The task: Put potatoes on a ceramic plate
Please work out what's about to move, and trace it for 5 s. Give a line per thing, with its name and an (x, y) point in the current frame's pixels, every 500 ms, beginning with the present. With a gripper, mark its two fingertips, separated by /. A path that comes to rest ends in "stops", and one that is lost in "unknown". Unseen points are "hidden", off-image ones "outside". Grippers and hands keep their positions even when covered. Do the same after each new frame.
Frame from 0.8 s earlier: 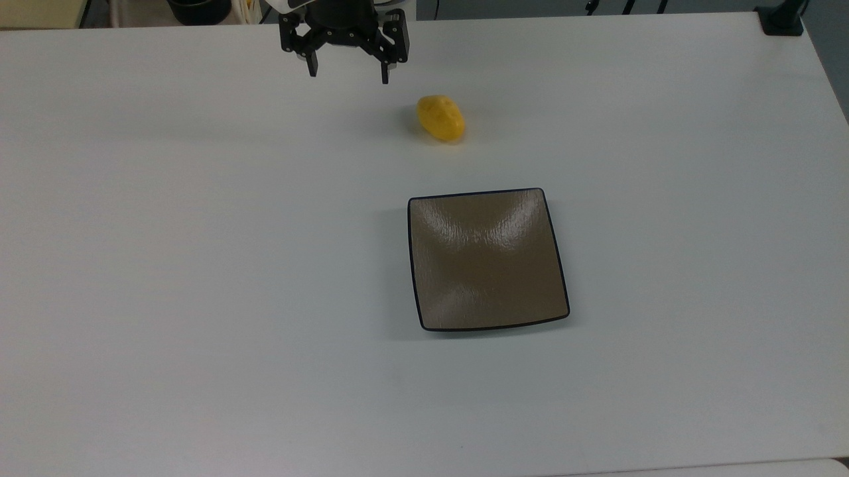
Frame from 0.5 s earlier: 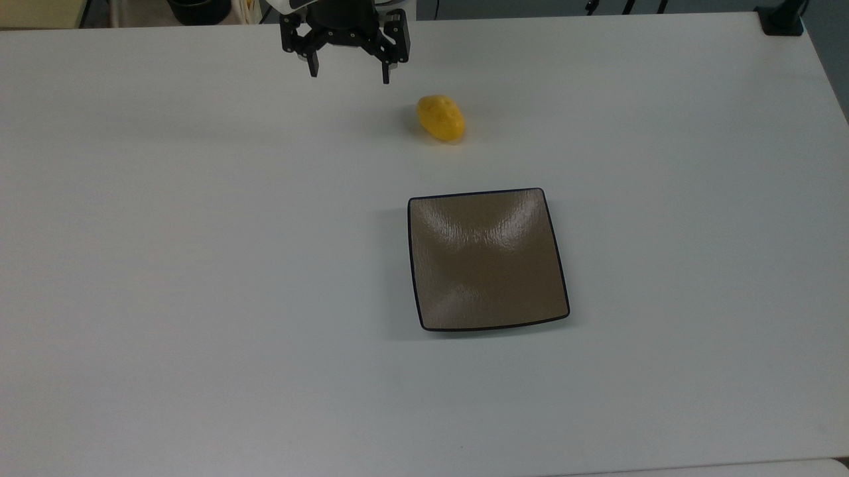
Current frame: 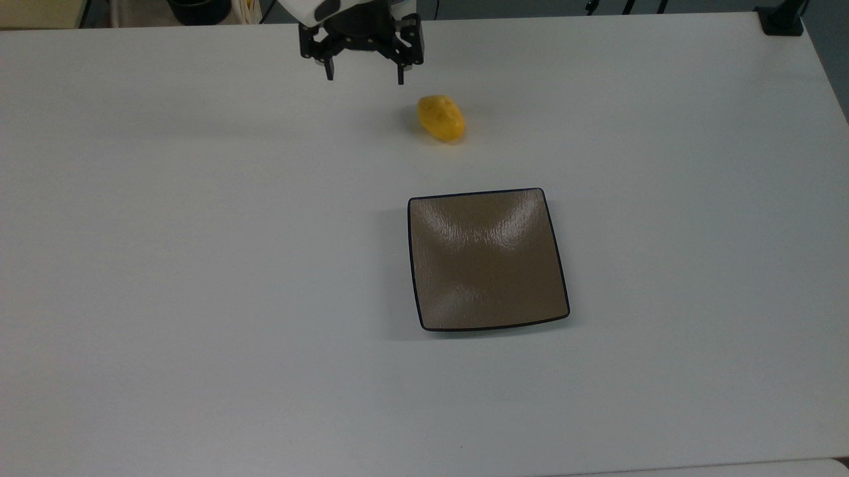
yellow potato: (442, 118) (442, 118) (446, 117) (458, 115) (458, 118) (454, 151) (487, 227) (500, 254) (480, 251) (480, 255) (472, 261)
gripper: (336, 76)/(400, 79) (378, 96)/(436, 84) (415, 108)/(463, 87) (440, 124)/(471, 108) (439, 127)/(472, 112) (440, 149)/(482, 145) (420, 193)/(467, 203) (413, 190)/(472, 202) (389, 129)/(449, 135) (331, 80)/(395, 87) (313, 66)/(378, 72)

